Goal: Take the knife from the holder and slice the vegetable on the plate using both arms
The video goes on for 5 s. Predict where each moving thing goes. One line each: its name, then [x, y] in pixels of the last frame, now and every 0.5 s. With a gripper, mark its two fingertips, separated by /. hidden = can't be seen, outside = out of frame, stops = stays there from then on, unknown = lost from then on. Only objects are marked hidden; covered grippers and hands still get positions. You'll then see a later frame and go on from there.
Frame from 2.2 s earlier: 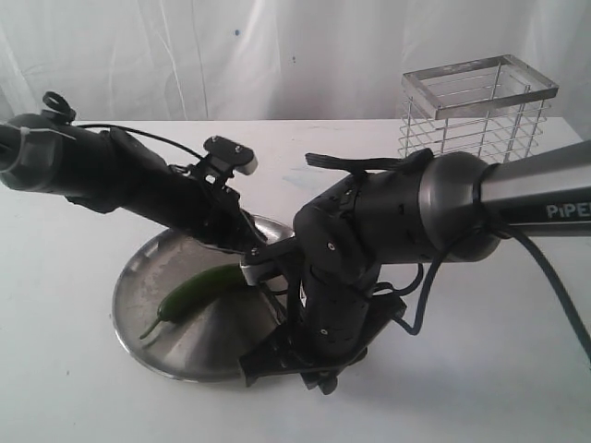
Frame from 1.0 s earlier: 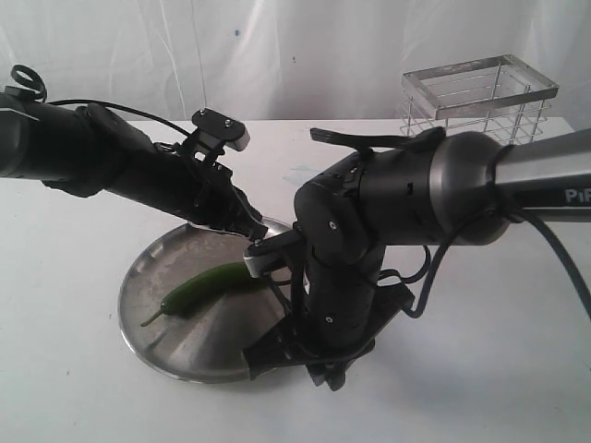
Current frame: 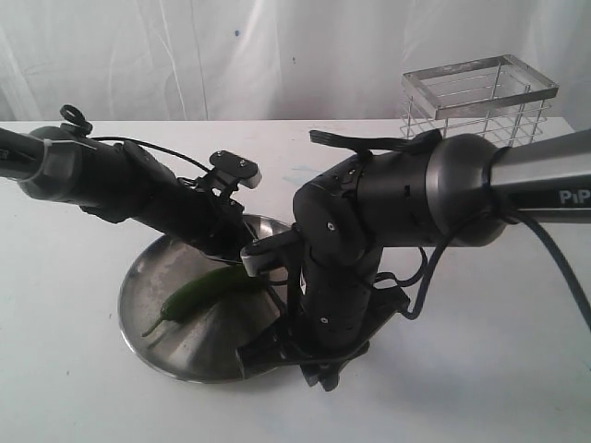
black knife: [284, 308] [288, 314] [298, 317] [295, 311] [284, 299] [284, 299] [286, 299] [293, 310] [297, 327] [294, 324] [291, 320]
green cucumber: [210, 293] [209, 295] [214, 298] [222, 294] [221, 291] [222, 290] [225, 290] [222, 292] [212, 294] stops
round steel plate: [225, 299] [225, 300] [230, 302] [240, 298] [240, 298] [241, 297] [244, 296] stops
robot's left gripper: [265, 260]/[268, 261] [263, 264]/[265, 265] [261, 255]/[263, 256] [267, 254]/[269, 254] [272, 254]/[274, 255] [266, 246]/[268, 247] [270, 253]/[273, 254] [269, 257]/[271, 258] [272, 209]/[274, 209] [237, 255]/[246, 267] [222, 266]/[238, 298]
robot's right gripper: [307, 382]/[325, 374] [319, 393]/[337, 384] [333, 398]/[351, 389] [321, 389]/[338, 381] [303, 373]/[320, 366] [301, 373]/[318, 367] [299, 374]/[317, 369] [324, 407]/[342, 400] [322, 417]/[339, 409] [319, 412]/[336, 404] [313, 405]/[331, 397]

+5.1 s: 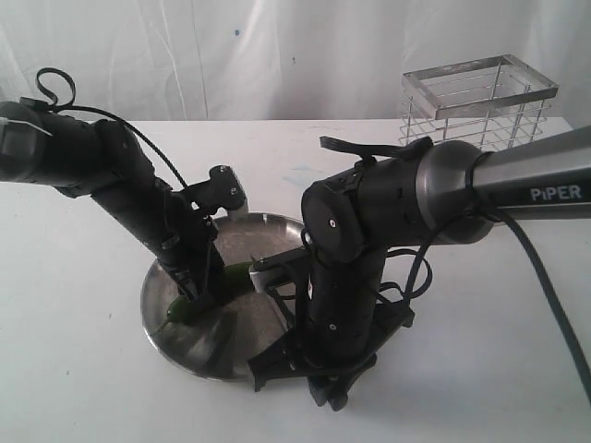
black knife: [291, 319] [292, 320] [295, 329] [281, 311] [279, 312] [279, 312] [277, 310] [295, 329] [300, 334] [292, 309] [284, 297]
robot's left gripper: [221, 269]/[238, 302] [231, 275]/[242, 293] [248, 254]/[269, 284] [272, 233]/[274, 234] [272, 247]/[274, 248] [271, 248]/[273, 249] [262, 262]/[264, 263] [262, 267]/[264, 268] [267, 261]/[269, 262] [260, 210]/[262, 211] [212, 252]/[215, 253]
robot's right gripper: [313, 405]/[330, 397] [314, 406]/[332, 399] [321, 420]/[338, 412] [297, 402]/[315, 396] [293, 403]/[311, 398] [292, 403]/[310, 398] [291, 399]/[309, 394] [319, 419]/[337, 412] [332, 434]/[350, 426] [319, 401]/[337, 394] [301, 370]/[320, 364]

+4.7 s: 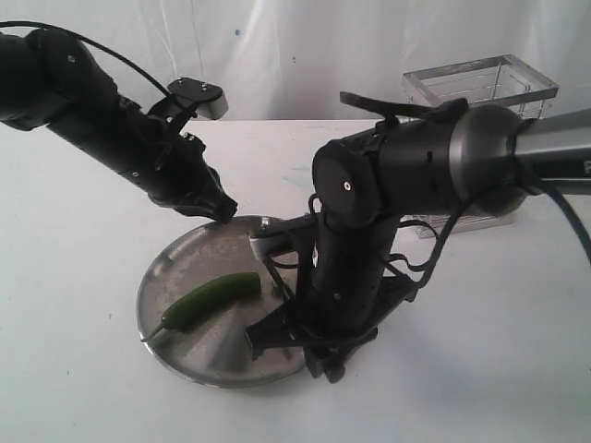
black knife: [287, 293] [282, 300] [276, 306] [273, 305] [272, 304] [273, 306] stops
robot's left gripper: [233, 218]/[236, 219] [210, 253]/[212, 254] [234, 227]/[240, 230] [241, 215]/[244, 216] [244, 235]/[247, 236] [247, 233]/[249, 234] [251, 231]/[253, 232] [263, 222]/[266, 223] [269, 222]/[272, 223] [267, 240]/[270, 240] [266, 248]/[268, 248]
robot's right gripper: [309, 375]/[327, 368] [298, 383]/[316, 376] [288, 394]/[307, 389] [281, 388]/[299, 383] [284, 385]/[303, 380] [282, 392]/[301, 387] [282, 396]/[300, 391] [277, 394]/[295, 390] stops

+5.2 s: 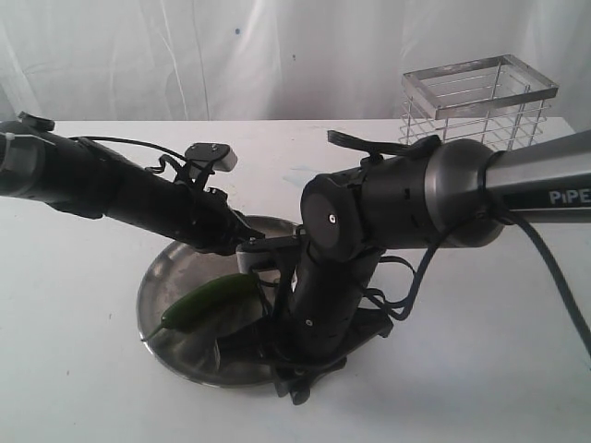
black knife: [269, 308] [270, 303] [267, 288] [272, 300] [270, 297] [265, 287] [265, 281] [262, 289] [262, 291] [261, 294] [260, 296]
robot's left gripper: [267, 249]/[269, 250] [267, 247]/[269, 248] [279, 243]/[282, 244] [275, 242]/[277, 243] [262, 252]/[264, 253] [277, 235]/[279, 235] [279, 234]/[281, 234] [278, 236]/[280, 236] [277, 236]/[279, 237] [277, 237]/[279, 237] [263, 245]/[265, 246]
robot's right gripper: [276, 392]/[294, 388] [281, 383]/[299, 379] [271, 367]/[290, 364] [281, 383]/[300, 379] [276, 375]/[295, 372] [271, 363]/[289, 360] [272, 357]/[289, 353] [272, 368]/[290, 363] [278, 358]/[295, 354] [272, 369]/[290, 363] [276, 373]/[294, 367]

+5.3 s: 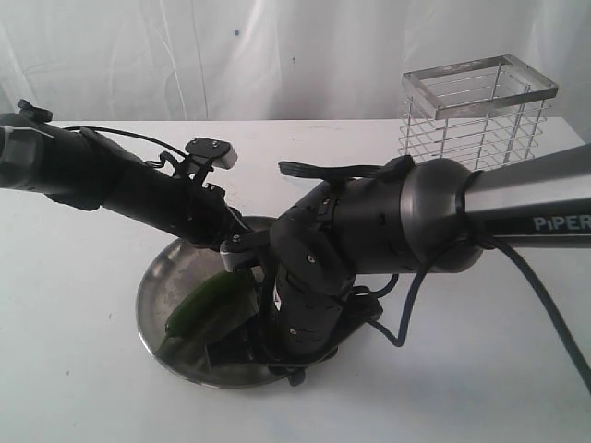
black knife: [260, 298] [256, 301] [262, 305] [264, 305] [265, 305] [266, 310] [271, 320] [285, 333] [283, 321] [264, 285] [274, 266]
green cucumber: [206, 305] [198, 308] [204, 309] [207, 308] [209, 308] [208, 311] [205, 317] stops
robot's left gripper: [260, 246]/[262, 246] [251, 262]/[253, 263] [256, 250]/[258, 250] [246, 253]/[248, 253] [255, 244]/[257, 245] [256, 255]/[258, 256] [257, 262]/[259, 263] [264, 256]/[266, 256] [248, 180]/[250, 180] [199, 205]/[202, 206] [125, 241]/[128, 243]
robot's right gripper: [276, 372]/[294, 366] [275, 373]/[292, 367] [280, 380]/[298, 373] [281, 380]/[299, 374] [282, 382]/[300, 375] [282, 382]/[300, 375] [286, 403]/[304, 395] [324, 430]/[341, 420] [309, 407]/[327, 398] [285, 362]/[300, 351] [286, 331]/[301, 322]

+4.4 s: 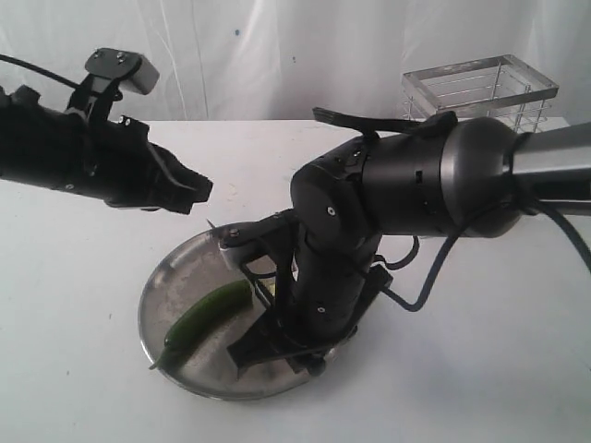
black knife: [262, 289] [272, 270] [282, 251] [292, 232] [294, 239] [295, 264] stops
robot's left gripper: [211, 191]/[213, 192] [135, 240]/[138, 241] [11, 254]/[15, 253] [14, 209]/[18, 209] [13, 228]/[17, 228] outside outside outside outside outside outside
robot's right gripper: [292, 373]/[309, 363] [286, 338]/[300, 328] [325, 294]/[339, 290] [314, 307]/[327, 303] [313, 312]/[330, 307] [316, 284]/[330, 278] [510, 227]/[510, 227] outside outside outside outside

